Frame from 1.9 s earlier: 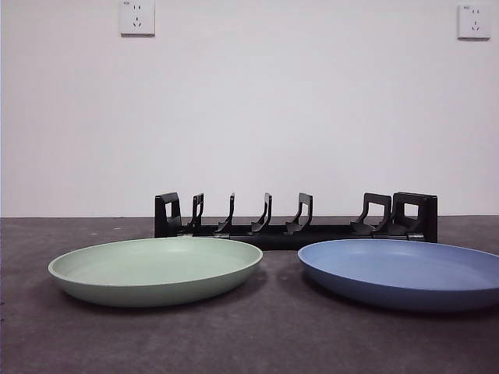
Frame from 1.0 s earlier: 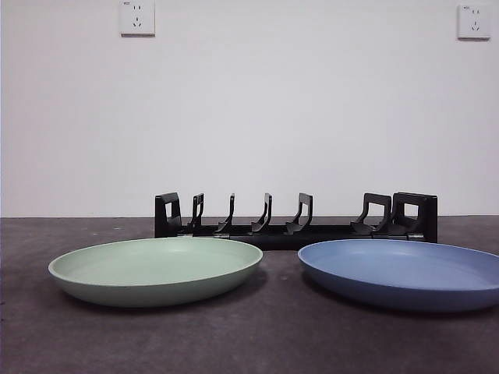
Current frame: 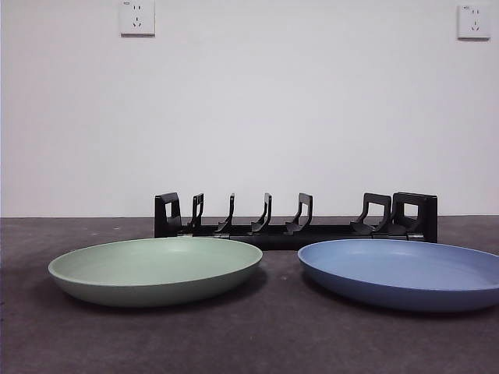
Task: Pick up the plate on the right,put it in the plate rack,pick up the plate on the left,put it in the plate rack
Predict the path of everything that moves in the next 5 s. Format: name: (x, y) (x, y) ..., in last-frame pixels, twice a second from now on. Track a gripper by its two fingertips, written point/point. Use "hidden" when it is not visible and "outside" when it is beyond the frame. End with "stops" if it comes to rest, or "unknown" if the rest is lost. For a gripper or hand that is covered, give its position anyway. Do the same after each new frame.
blue plate: (409, 275) (409, 275) (409, 275) (409, 275) (409, 275) (409, 275) (406, 268) (394, 231) (375, 154) (358, 77) (343, 38)
left gripper: outside outside outside outside outside outside (177, 3)/(195, 0) (196, 16)/(216, 0) (223, 34)/(242, 3) (243, 63)/(261, 22) (249, 69)/(268, 23)
right gripper: outside outside outside (466, 138)/(497, 143) (457, 220)/(497, 225) (462, 261)/(497, 266) (478, 263)/(496, 266) (469, 225)/(483, 228) (451, 150)/(463, 155) (437, 79)/(445, 84) (411, 64)/(414, 73)

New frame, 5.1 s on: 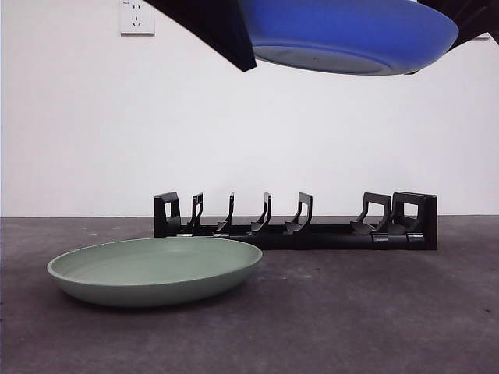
blue plate: (340, 33) (333, 30) (332, 34) (309, 56) (256, 37) (232, 94) (227, 146) (221, 172) (220, 176) stops
left gripper: (249, 69)/(269, 22) (265, 51)/(270, 33) (274, 46)/(277, 33) (276, 47)/(278, 34) (262, 0)/(253, 0) (249, 68)/(246, 71) (245, 121)/(242, 126) (241, 148)/(238, 152) (243, 146)/(236, 152) (248, 92)/(227, 102) outside
right gripper: (405, 65)/(407, 75) (407, 69)/(410, 79) (406, 70)/(409, 80) (405, 21)/(419, 52) outside outside outside outside outside outside (417, 0)/(430, 43)

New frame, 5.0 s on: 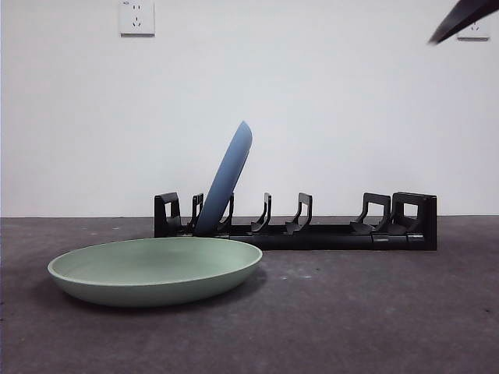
green plate: (155, 271) (155, 271) (155, 271) (155, 271) (159, 253) (167, 208) (229, 98) (279, 28) (285, 25) (285, 22) (285, 26)
left gripper: outside outside outside outside outside outside (131, 13)/(153, 0) (154, 31)/(174, 0) (183, 39)/(195, 8) (195, 31)/(200, 17) (214, 24)/(217, 10)
right gripper: (417, 0)/(430, 43) (295, 140)/(334, 171) (235, 226)/(288, 246) (231, 255)/(276, 267) (240, 239)/(265, 245) (259, 194)/(273, 196) (322, 95)/(332, 99) (369, 35)/(379, 42) (375, 36)/(384, 44) (375, 35)/(385, 46) (374, 31)/(386, 48)

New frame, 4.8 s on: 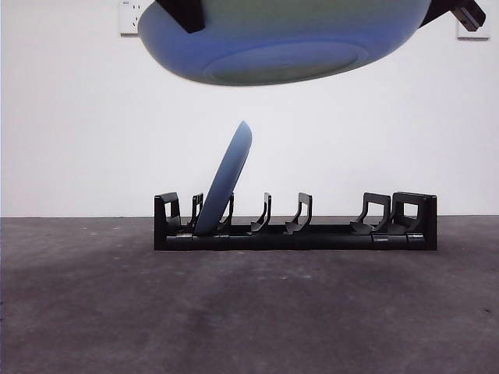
green plate: (285, 21) (287, 34) (314, 43) (319, 83) (299, 151) (298, 175) (303, 179) stops
left gripper: (197, 30)/(201, 16) (242, 13)/(244, 0) (314, 5)/(310, 2) (345, 45)/(340, 49) (327, 129)/(323, 133) (328, 155)/(320, 159) (344, 145)/(322, 149) (350, 90)/(323, 100) outside outside outside

